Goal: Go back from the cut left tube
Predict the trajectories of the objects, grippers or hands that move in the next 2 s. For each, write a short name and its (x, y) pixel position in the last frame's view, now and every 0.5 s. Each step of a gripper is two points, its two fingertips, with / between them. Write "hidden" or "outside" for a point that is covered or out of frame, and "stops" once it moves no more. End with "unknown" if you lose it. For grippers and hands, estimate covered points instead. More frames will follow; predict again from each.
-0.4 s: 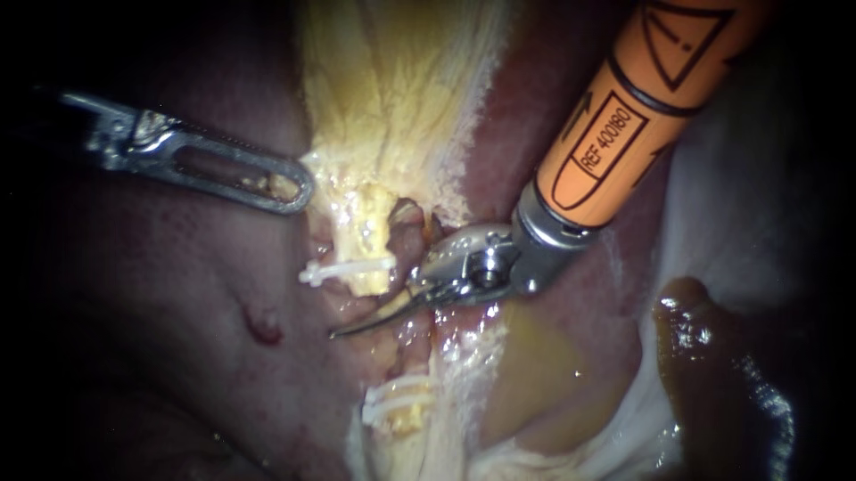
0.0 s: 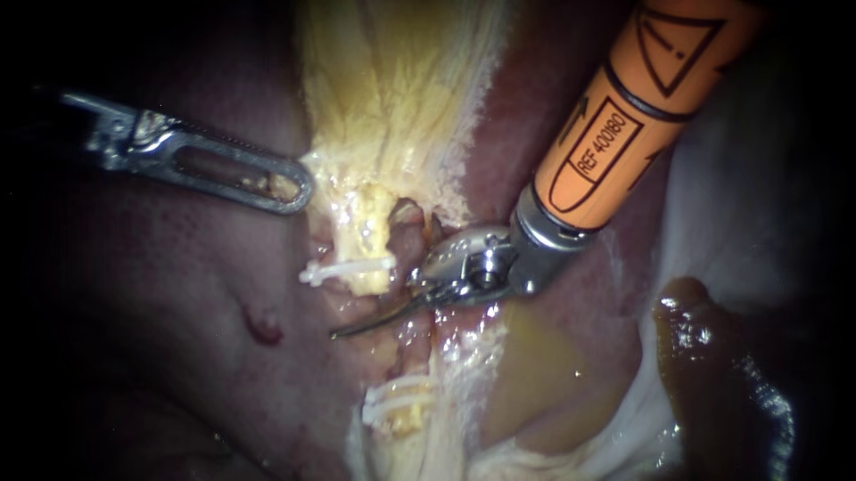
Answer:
right gripper (curved scissors): (330, 333)/(332, 337) (344, 315)/(358, 369) (412, 310)/(428, 374) (485, 262)/(497, 337) (528, 234)/(538, 314)

